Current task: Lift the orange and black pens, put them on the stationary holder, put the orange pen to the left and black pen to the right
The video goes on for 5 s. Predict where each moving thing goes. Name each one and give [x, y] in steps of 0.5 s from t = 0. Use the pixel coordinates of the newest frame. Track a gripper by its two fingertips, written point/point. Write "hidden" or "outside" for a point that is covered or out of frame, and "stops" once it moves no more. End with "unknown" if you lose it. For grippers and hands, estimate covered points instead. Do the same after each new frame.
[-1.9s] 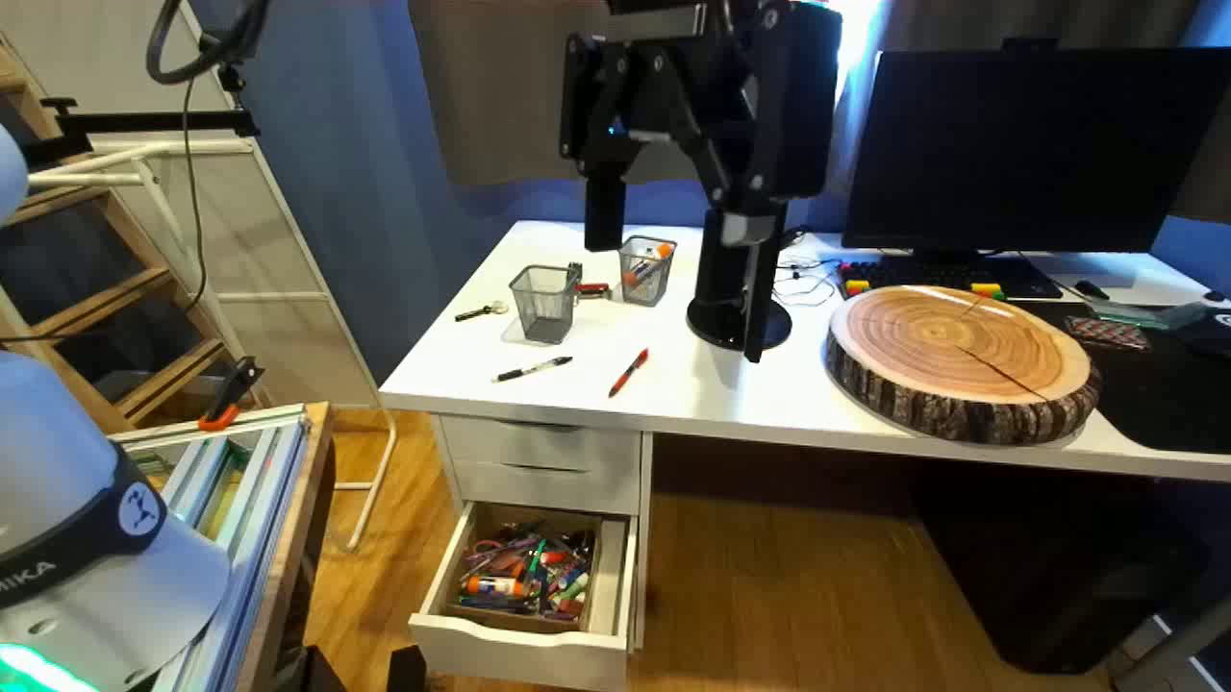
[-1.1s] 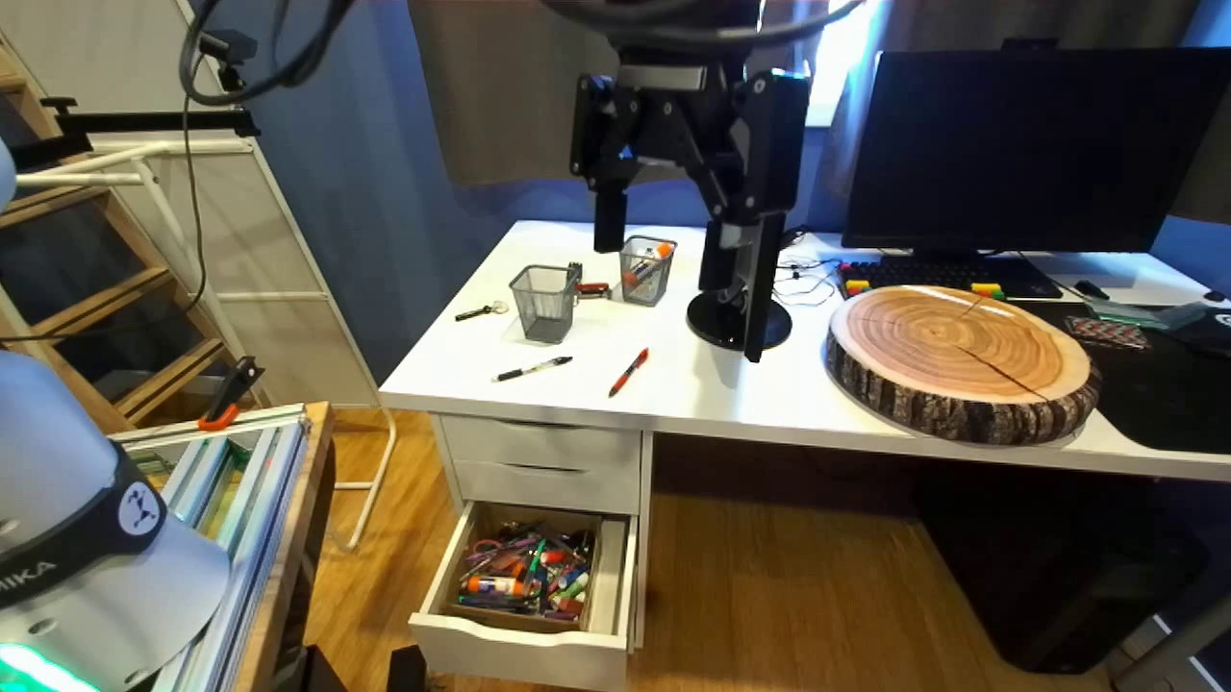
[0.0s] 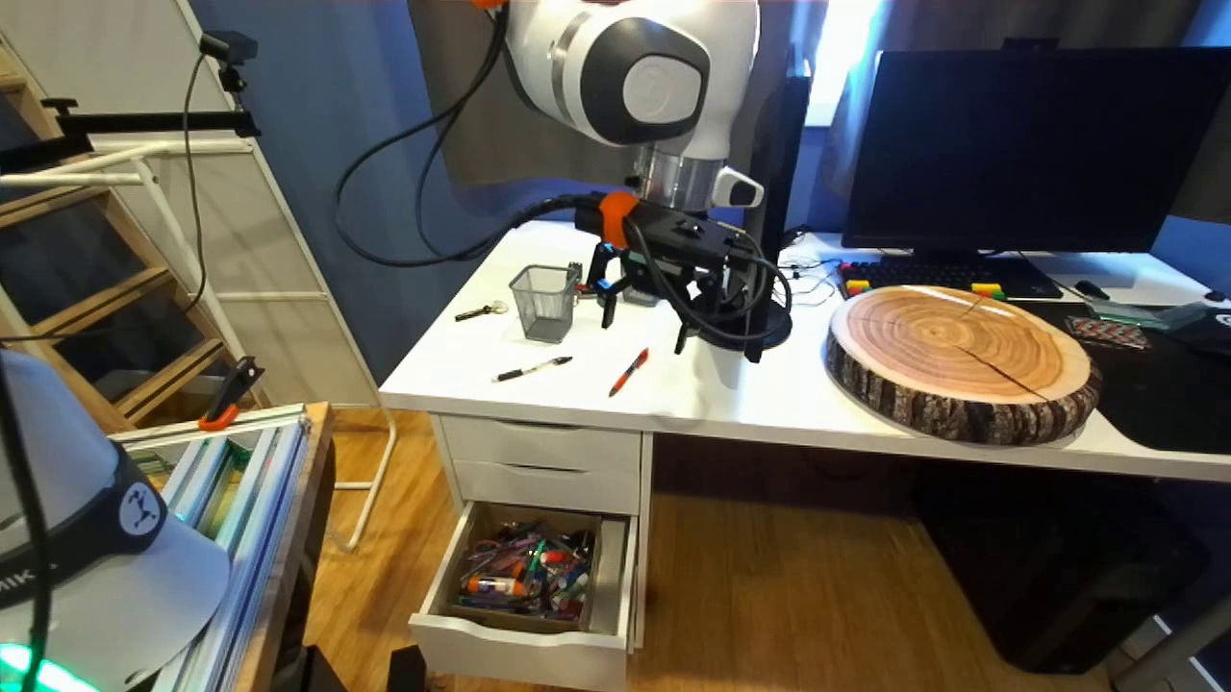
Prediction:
gripper: [678, 350]/[612, 328] [675, 347]/[610, 325] [645, 344]/[584, 329] [629, 349]/[574, 334] [643, 358]/[589, 339] [644, 367]/[592, 347] [645, 370]/[592, 354] [646, 376]/[594, 361] [647, 383]/[605, 371] [637, 383]/[623, 379] [637, 373]/[630, 371]

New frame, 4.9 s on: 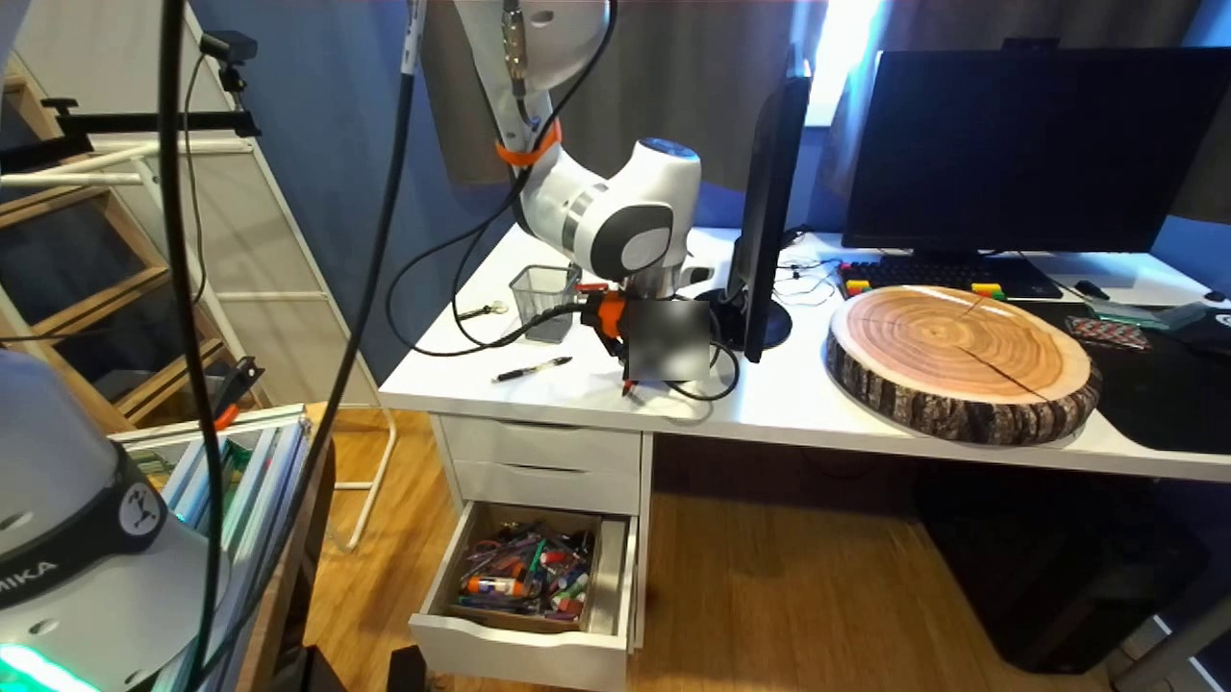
orange pen: [631, 373] [622, 324] [600, 301] [577, 280] [558, 261] [554, 264] [550, 269] [553, 272] [556, 275] [552, 281] [548, 288]
gripper: [636, 379]/[629, 377] [628, 336]/[620, 334] [597, 288]/[590, 287] [572, 275]/[564, 273] [562, 273]/[555, 272] [558, 276]/[550, 274] [555, 279]/[548, 278] [556, 280]/[549, 279] [558, 282]/[550, 281] [576, 284]/[546, 276] [589, 278]/[535, 264]

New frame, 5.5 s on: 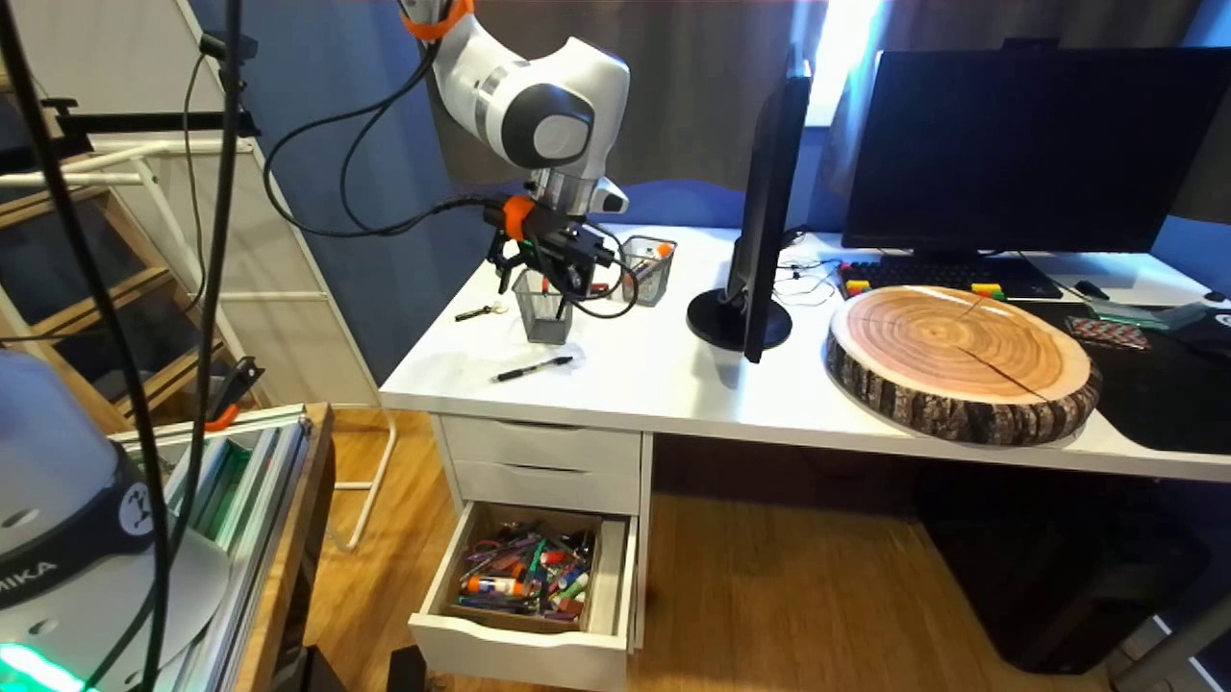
black pen: [533, 369] [533, 369] [533, 369] [533, 369] [533, 369] [530, 369] [527, 365] [524, 359] [528, 333] [539, 292] [552, 273]
gripper: [559, 316]/[507, 294] [553, 341]/[503, 319] [547, 368]/[501, 343] [545, 379]/[501, 354] [538, 379]/[504, 359] [526, 379]/[515, 372] [522, 381]/[516, 378] [517, 384]/[510, 382] [530, 330]/[522, 329] [545, 296]/[536, 296] [561, 273]/[553, 274]

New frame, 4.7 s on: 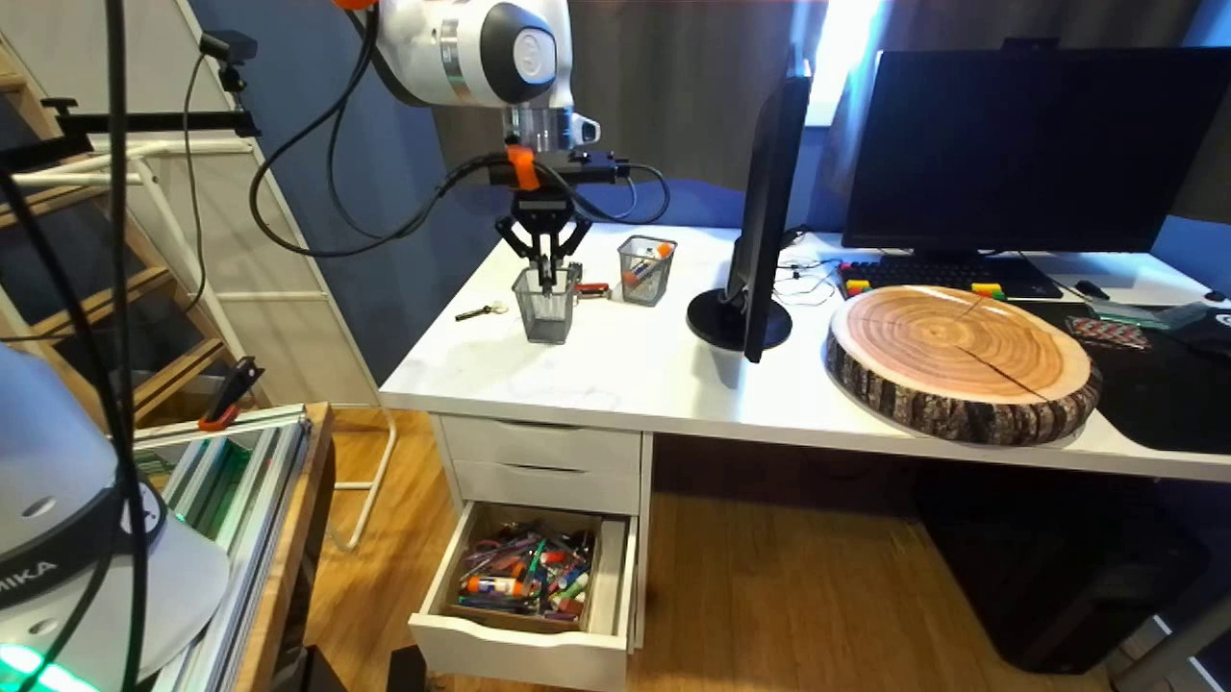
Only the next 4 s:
gripper: [554, 283]/[546, 283] [561, 272]/[553, 272] [566, 277]/[559, 278] [572, 278]/[565, 278] [568, 281]/[561, 281] [568, 281]/[561, 281] [573, 283]/[555, 282] [589, 276]/[544, 273] [599, 252]/[545, 249]

